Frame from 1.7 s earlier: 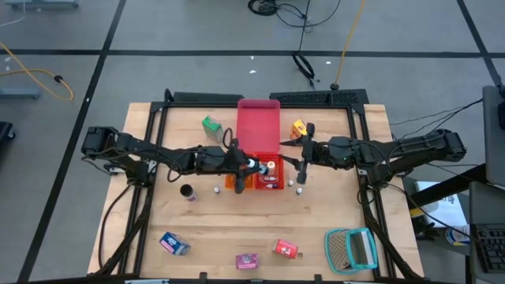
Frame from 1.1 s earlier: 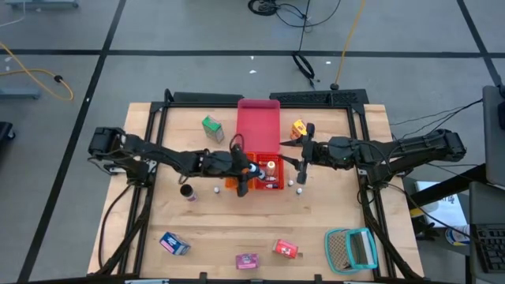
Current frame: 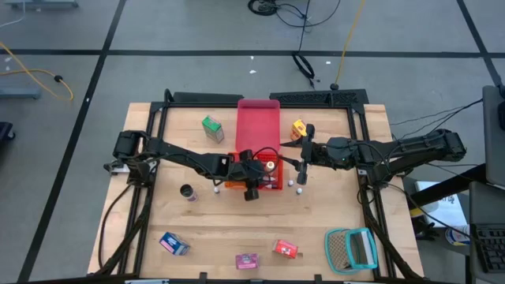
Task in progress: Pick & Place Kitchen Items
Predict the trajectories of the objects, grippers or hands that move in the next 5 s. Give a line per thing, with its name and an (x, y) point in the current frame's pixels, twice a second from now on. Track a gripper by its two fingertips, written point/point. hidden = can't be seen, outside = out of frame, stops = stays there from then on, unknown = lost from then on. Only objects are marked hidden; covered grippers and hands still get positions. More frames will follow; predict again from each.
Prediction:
tiny white-capped bottle: hidden hidden hidden (299, 177) (299, 177) (299, 177) (299, 177) (297, 174) (293, 168) (289, 163) (285, 159)
robot's left gripper: (262, 172)/(264, 180) (265, 170)/(266, 180) (268, 169)/(269, 179) (268, 163)/(270, 173) stops
robot's right gripper: (278, 155)/(281, 145) (278, 156)/(280, 146) (278, 157)/(281, 146) (289, 165)/(291, 156) (296, 175)/(299, 167) (298, 179)/(300, 172) (297, 179)/(300, 172) (296, 178)/(297, 176) (292, 170)/(293, 168) (287, 160)/(288, 158) (282, 155)/(283, 153)

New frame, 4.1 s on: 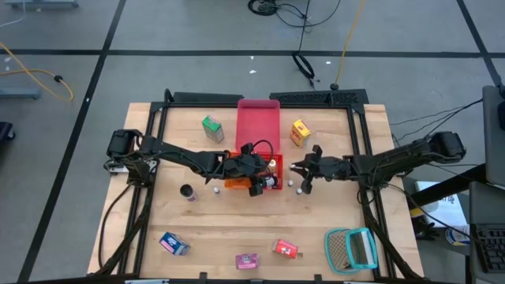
tiny white-capped bottle: (293, 166) (289, 163) (284, 159) (281, 155) (276, 161) stops
robot's right gripper: (291, 168)/(292, 165) (286, 158)/(287, 156) (281, 155)/(282, 153) (278, 156)/(279, 153) (277, 157)/(280, 152) (280, 171)/(281, 165) (289, 187)/(290, 182) (296, 193)/(297, 188) stops

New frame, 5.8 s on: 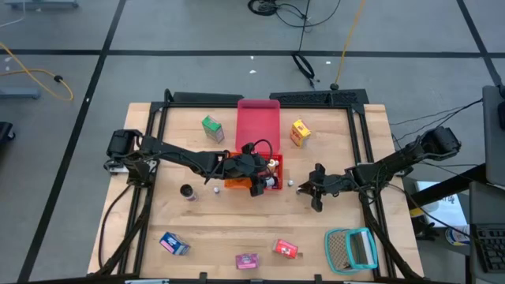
tiny white-capped bottle: (298, 192) (292, 187) (285, 170) (281, 155) (277, 154) (274, 156) hidden hidden hidden hidden hidden
robot's right gripper: (298, 190)/(298, 188) (292, 189)/(292, 187) (285, 168)/(285, 166) (279, 156)/(280, 154) (274, 156)/(274, 154) (272, 157)/(274, 154) (274, 157)/(275, 153) (285, 171)/(286, 166) (292, 186)/(292, 180) stops

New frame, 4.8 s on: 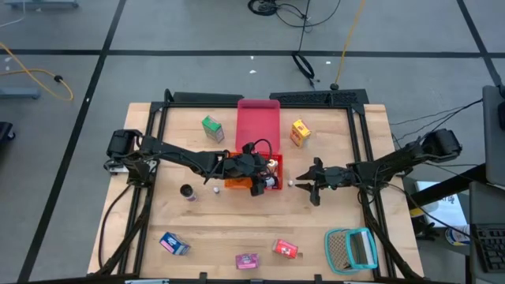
tiny white-capped bottle: (290, 183) (290, 183) (290, 184) (290, 183) (292, 179) (288, 173) (280, 166) (277, 168) stops
robot's left gripper: (270, 162)/(273, 173) (270, 162)/(273, 173) (270, 162)/(273, 173) (270, 162)/(273, 173) (270, 162)/(273, 173) (271, 162)/(273, 173) (268, 154)/(271, 164) (262, 150)/(266, 160) (251, 151)/(255, 162) (227, 160)/(231, 171) (219, 174)/(221, 185)
robot's right gripper: (295, 185)/(296, 179) (291, 186)/(292, 180) (286, 187)/(287, 181) (286, 185)/(287, 183) (289, 181)/(290, 179) (286, 175)/(286, 172) (276, 167)/(277, 164) (274, 170)/(275, 166) stops

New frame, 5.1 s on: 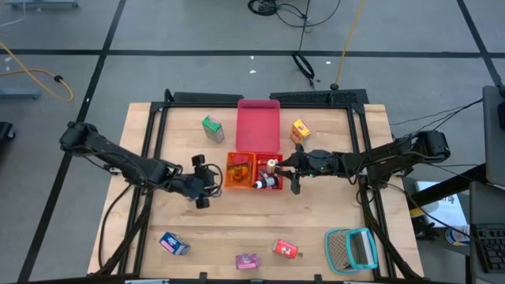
robot's left gripper: (219, 175)/(220, 186) (219, 178)/(220, 188) (219, 182)/(220, 191) (220, 185)/(221, 194) (221, 190)/(221, 193) (222, 190)/(222, 191) (225, 189)/(225, 189) (227, 186)/(227, 186) (243, 176)/(243, 176) (257, 171)/(257, 172) (265, 165)/(265, 165)

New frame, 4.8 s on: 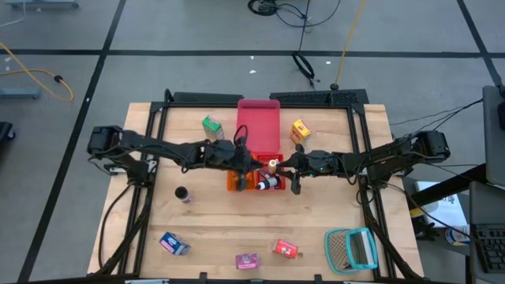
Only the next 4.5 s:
robot's left gripper: (263, 166)/(263, 166) (271, 162)/(271, 163) (268, 156)/(268, 158) (268, 159)/(268, 161) (268, 164)/(269, 166) stops
robot's right gripper: (275, 171)/(276, 166) (276, 171)/(276, 166) (275, 169)/(276, 164) (279, 147)/(282, 143) (294, 141)/(298, 134) (297, 137)/(304, 128) (300, 133)/(308, 126) (301, 135)/(308, 128) (302, 136)/(310, 130) (300, 135)/(305, 131)

